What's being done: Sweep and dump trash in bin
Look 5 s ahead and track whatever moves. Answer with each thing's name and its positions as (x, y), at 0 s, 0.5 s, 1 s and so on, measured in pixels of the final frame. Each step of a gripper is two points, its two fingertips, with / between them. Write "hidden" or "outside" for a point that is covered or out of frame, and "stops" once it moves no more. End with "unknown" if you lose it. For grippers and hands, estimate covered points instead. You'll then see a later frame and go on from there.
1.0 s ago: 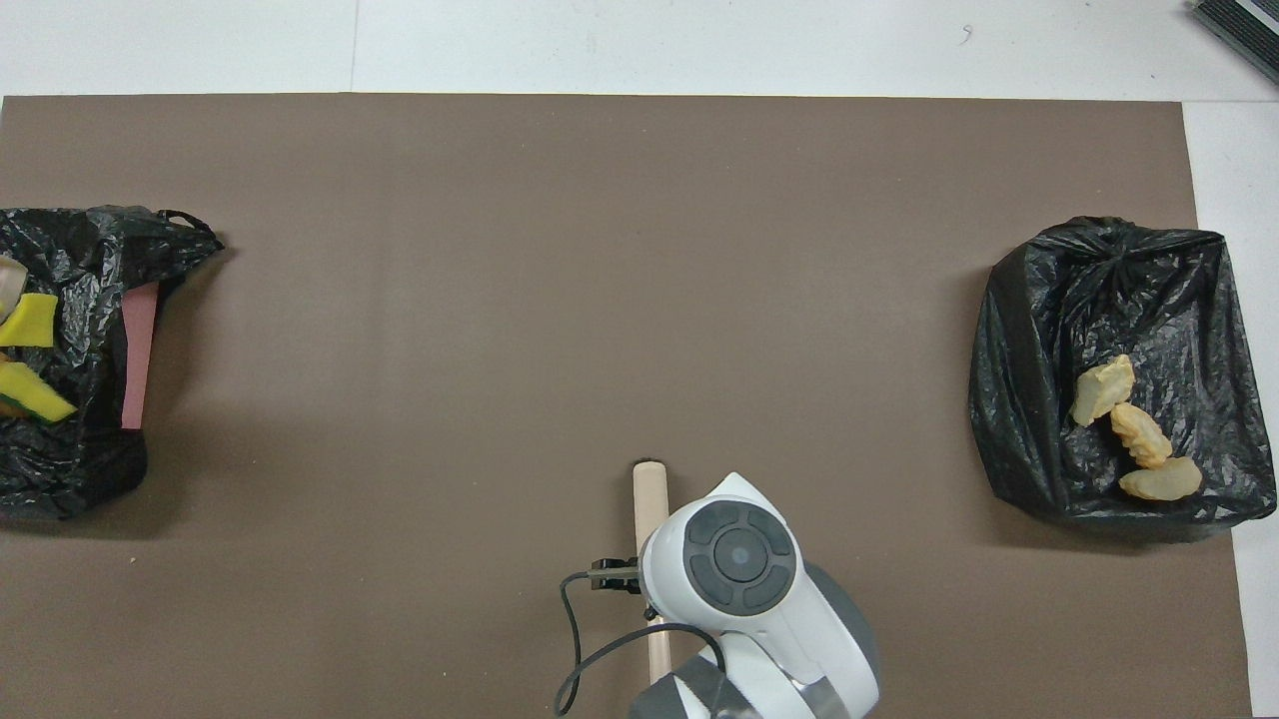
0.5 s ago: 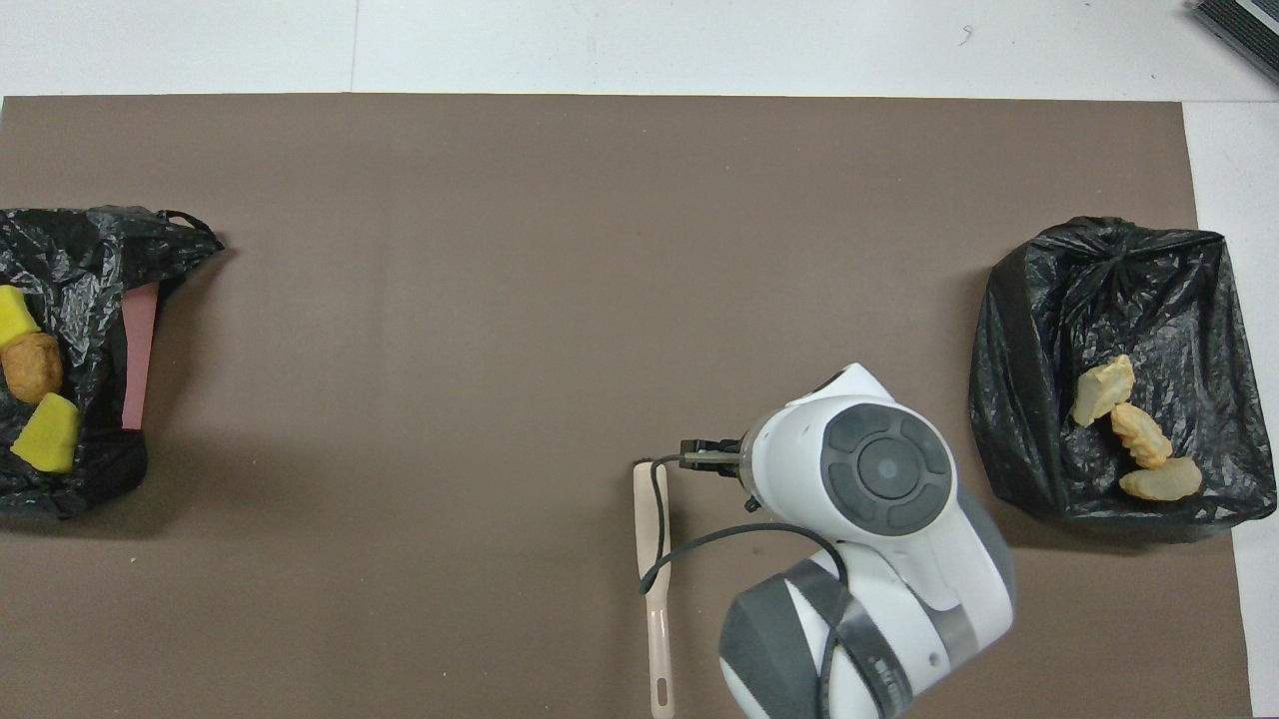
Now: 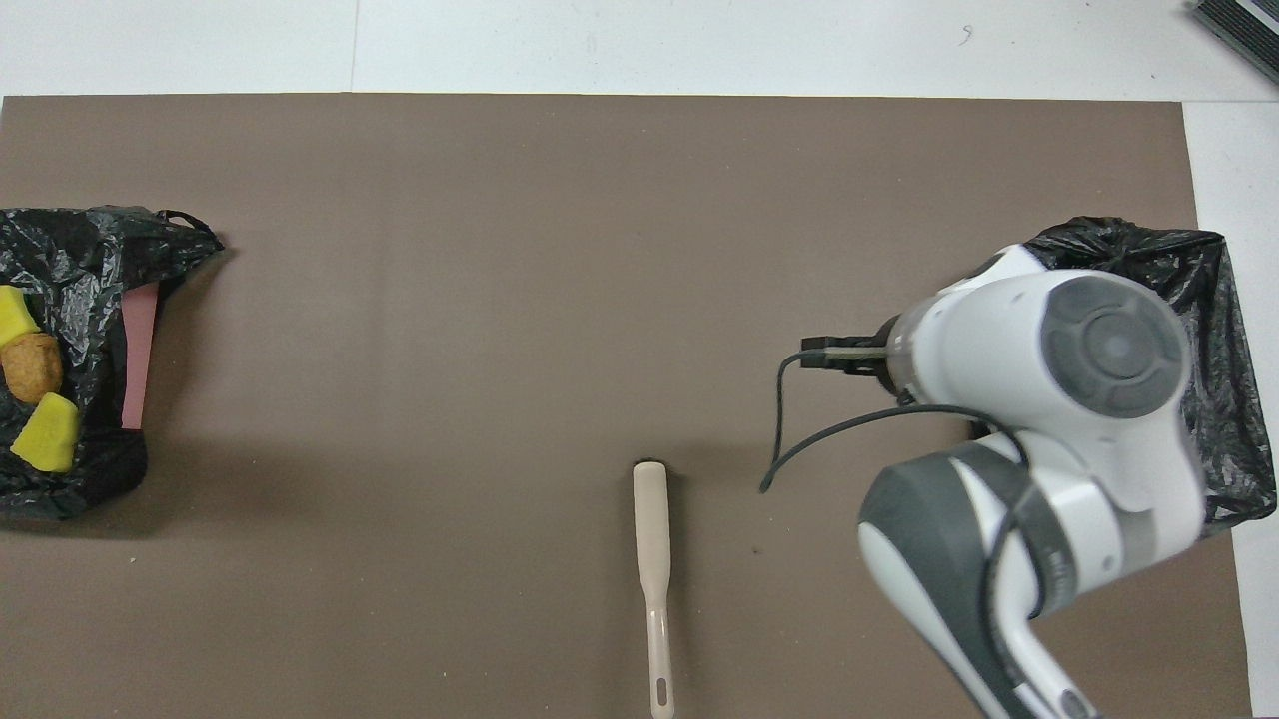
beige dustpan: hidden (4, 320) (156, 306) (334, 309) (483, 314) (576, 296) (610, 290) (623, 288) stops
robot's left gripper: outside outside outside (249, 381)/(222, 361) (446, 413)/(416, 402) (556, 387)/(529, 381) (612, 372)/(586, 370) (633, 361)/(606, 361) (606, 320)/(528, 331) (450, 254)/(375, 273) (320, 249)/(236, 254)
robot's right gripper: (906, 362)/(819, 356) (1107, 310)/(1009, 302) (1274, 326)/(1153, 319) outside/(1167, 326) outside/(1175, 349) outside/(1177, 353) outside/(1173, 353) outside/(1176, 353) outside/(1174, 353) outside/(1189, 352) outside/(1184, 352)

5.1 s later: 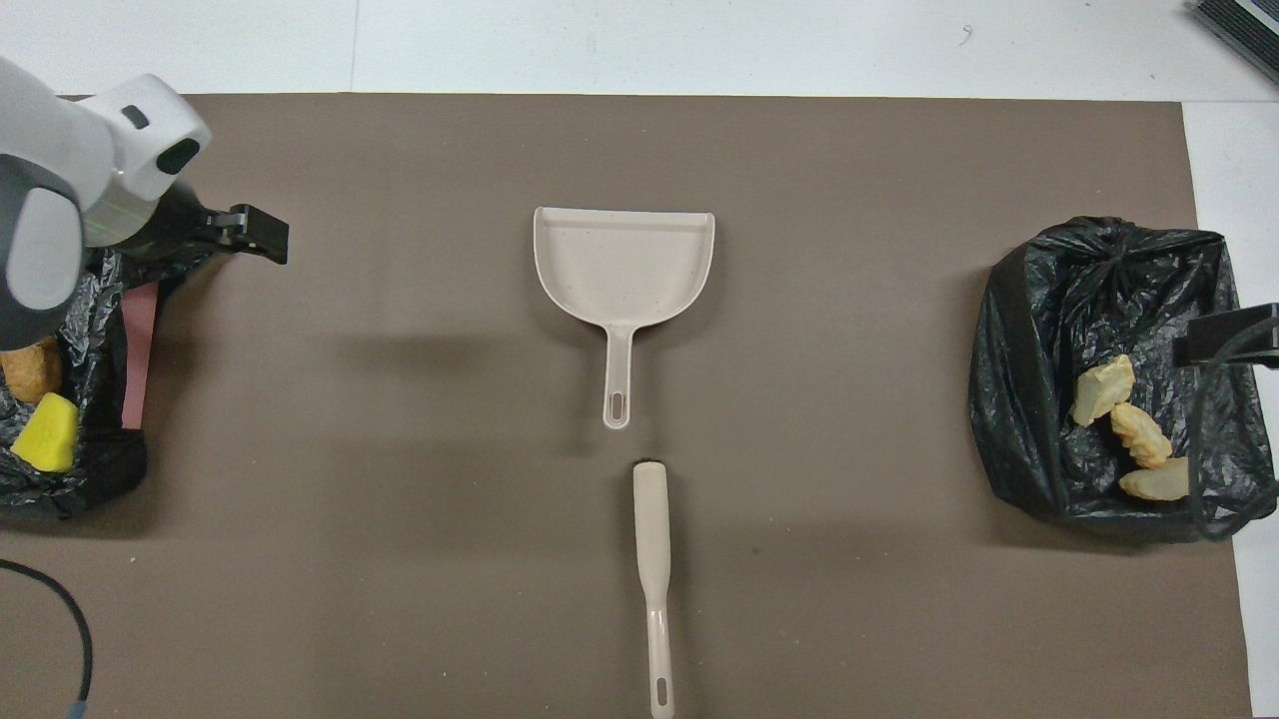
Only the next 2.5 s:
robot's left gripper: (274, 253)/(187, 253) (210, 274)/(113, 270) (147, 326)/(36, 320) (140, 348)/(28, 342) (126, 362)/(10, 356) (113, 356)/outside

